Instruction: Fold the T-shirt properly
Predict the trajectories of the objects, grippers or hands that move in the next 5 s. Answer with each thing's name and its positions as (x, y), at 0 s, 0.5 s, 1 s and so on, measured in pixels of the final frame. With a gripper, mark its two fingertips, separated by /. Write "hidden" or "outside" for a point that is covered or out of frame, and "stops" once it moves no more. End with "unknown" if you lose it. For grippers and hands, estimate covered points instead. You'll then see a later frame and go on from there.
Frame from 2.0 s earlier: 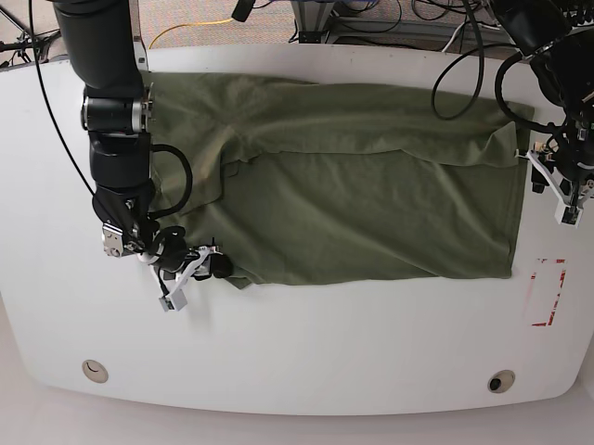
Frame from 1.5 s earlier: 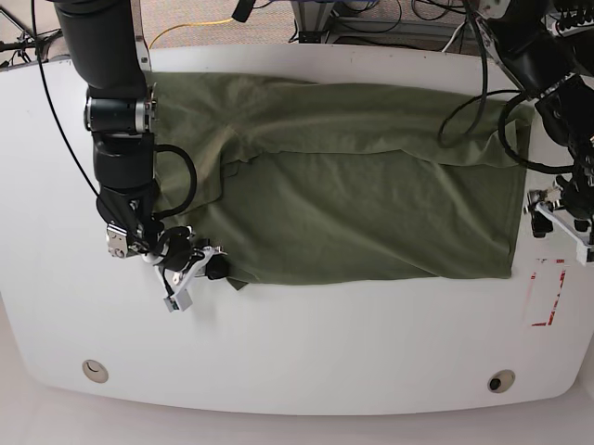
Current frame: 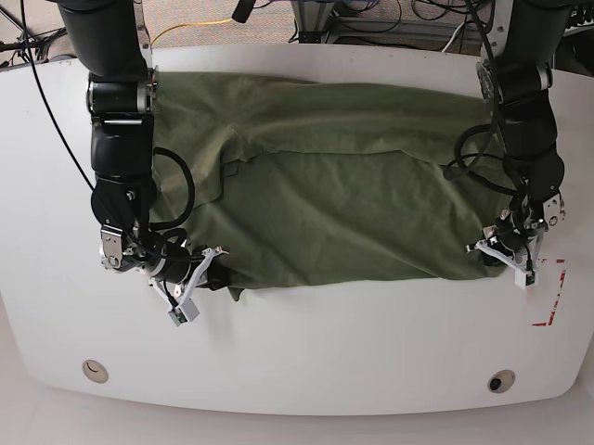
olive green T-shirt: (327, 179) (323, 180) (319, 177) (313, 166) stops
robot's left gripper: (494, 264)/(490, 266) (502, 276)/(500, 276) (497, 262)/(496, 262) (497, 238)/(495, 238) stops
robot's right gripper: (225, 287)/(224, 287) (209, 302)/(208, 302) (191, 279)/(190, 279) (190, 255)/(187, 257) (202, 261)/(173, 273) (187, 283)/(160, 280) (222, 281)/(197, 277) (161, 277)/(135, 274) (183, 279)/(154, 282) (217, 265)/(187, 277) (216, 261)/(192, 271)

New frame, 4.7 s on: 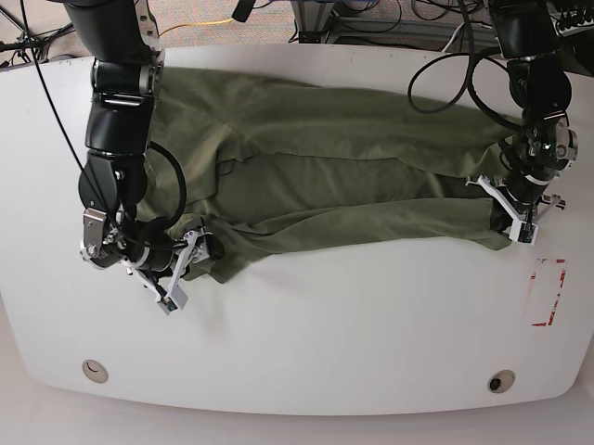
olive green T-shirt: (312, 163) (312, 163) (312, 163) (315, 172) (319, 160) (324, 142) (323, 131) stops
robot's left gripper: (497, 234)/(496, 234) (497, 234)/(496, 234) (497, 234)/(496, 234) (504, 250)/(503, 250) (508, 240)/(506, 240) (519, 208)/(518, 207) (517, 156)/(516, 155) (540, 151)/(510, 136) (537, 184)/(504, 165) (526, 132)/(496, 116) (530, 140)/(500, 124)
robot's right gripper: (219, 258)/(189, 271) (211, 258)/(200, 262) (210, 258)/(204, 260) (192, 284)/(191, 284) (172, 248)/(172, 248) (183, 167)/(182, 167) (196, 126)/(195, 126) (202, 111)/(173, 122) (207, 147)/(178, 161) (219, 128)/(191, 142) (209, 129)/(208, 129)

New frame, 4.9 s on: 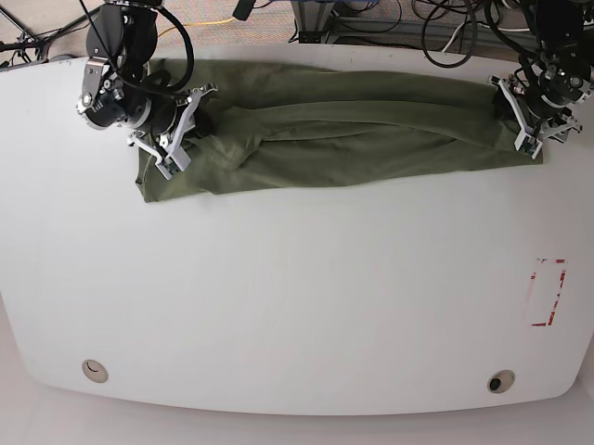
olive green T-shirt: (322, 127) (322, 127) (321, 119) (319, 111) (319, 111) (319, 111) (319, 103) (319, 100) (320, 101) (318, 107) (306, 135)
robot's left gripper: (530, 140)/(500, 124) (531, 147)/(501, 131) (536, 143)/(506, 128) (536, 143)/(507, 128) (536, 143)/(507, 128) (536, 143)/(507, 128) (537, 143)/(508, 128) (537, 143)/(508, 128) (540, 149)/(511, 134) (540, 148)/(511, 133) (536, 151)/(507, 135)
robot's right gripper: (209, 134)/(208, 134) (201, 104)/(200, 104) (208, 69)/(208, 69) (181, 70)/(153, 80) (159, 134)/(136, 134) (160, 143)/(152, 143) (140, 119)/(139, 119) (138, 124)/(121, 123) (180, 107)/(163, 111) (188, 85)/(184, 86) (152, 147)/(148, 147)

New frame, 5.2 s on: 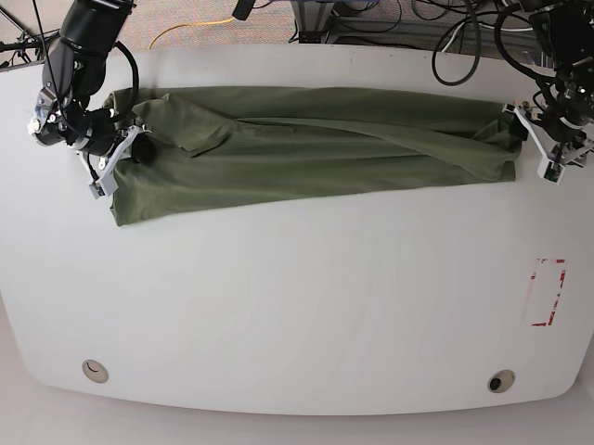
olive green T-shirt: (302, 146) (300, 145) (299, 146) (299, 146) (300, 147) (303, 148) (292, 150) (266, 154) (259, 154) stops
robot's left gripper: (552, 170)/(520, 157) (564, 153)/(535, 149) (578, 140)/(553, 141) (549, 146)/(526, 146) (523, 148)/(502, 151) (492, 148)/(489, 148) (482, 181)/(479, 179) (378, 185)/(375, 182) (350, 185)/(346, 180) (299, 214)/(277, 177) (387, 200)/(362, 169)

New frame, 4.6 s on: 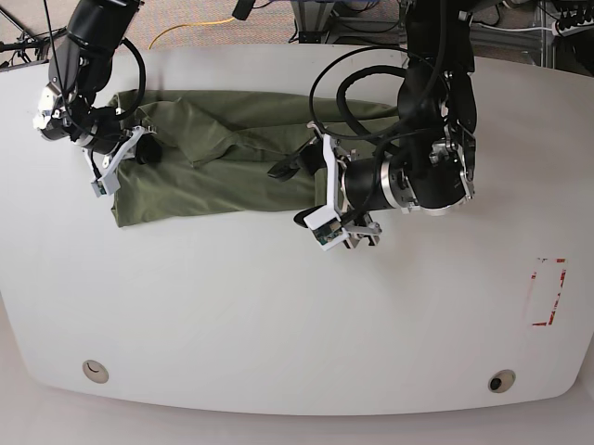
olive green T-shirt: (257, 153) (261, 153) (261, 153) (263, 154) (268, 153) (265, 157) (246, 171) (266, 166) (278, 166) (283, 166) (283, 168)
robot's left gripper: (296, 220)/(274, 182) (393, 195)/(368, 165) (391, 172)/(366, 147) (399, 172)/(374, 148) (399, 172)/(374, 148) (394, 178)/(369, 154) (348, 184)/(325, 157) (309, 192)/(285, 168) (320, 208)/(295, 183) (374, 184)/(347, 163) (341, 173)/(336, 169)
robot's right gripper: (156, 154)/(153, 154) (157, 157)/(152, 158) (135, 190)/(113, 190) (103, 173)/(88, 161) (163, 171)/(148, 165) (147, 174)/(146, 174) (164, 195)/(162, 196) (240, 192)/(237, 194) (286, 198)/(283, 200) (292, 195)/(290, 197) (298, 190)/(296, 192)

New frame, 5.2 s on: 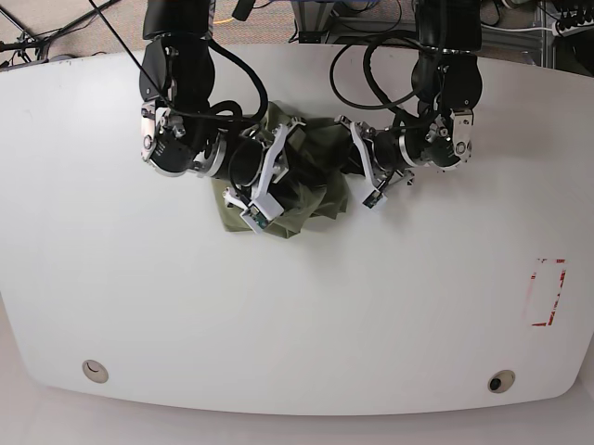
olive green T-shirt: (283, 170) (305, 176) (359, 193) (356, 183) (360, 180) (360, 180) (359, 180) (360, 179) (362, 177) stops
robot's left gripper: (337, 171)/(332, 168) (341, 171)/(336, 168) (408, 209)/(403, 206) (403, 178)/(397, 175) (417, 169)/(402, 159) (433, 159)/(417, 148) (509, 152)/(491, 146) (555, 155)/(538, 152) (515, 173)/(496, 166) (406, 159)/(395, 149) (379, 146)/(374, 142)
robot's right gripper: (320, 188)/(317, 190) (339, 177)/(308, 208) (327, 163)/(301, 194) (358, 138)/(341, 165) (356, 152)/(339, 175) (340, 166)/(322, 188) (364, 193)/(345, 212) (424, 117)/(412, 141) (405, 145)/(392, 173) (311, 224)/(305, 230) (303, 237)/(297, 242)

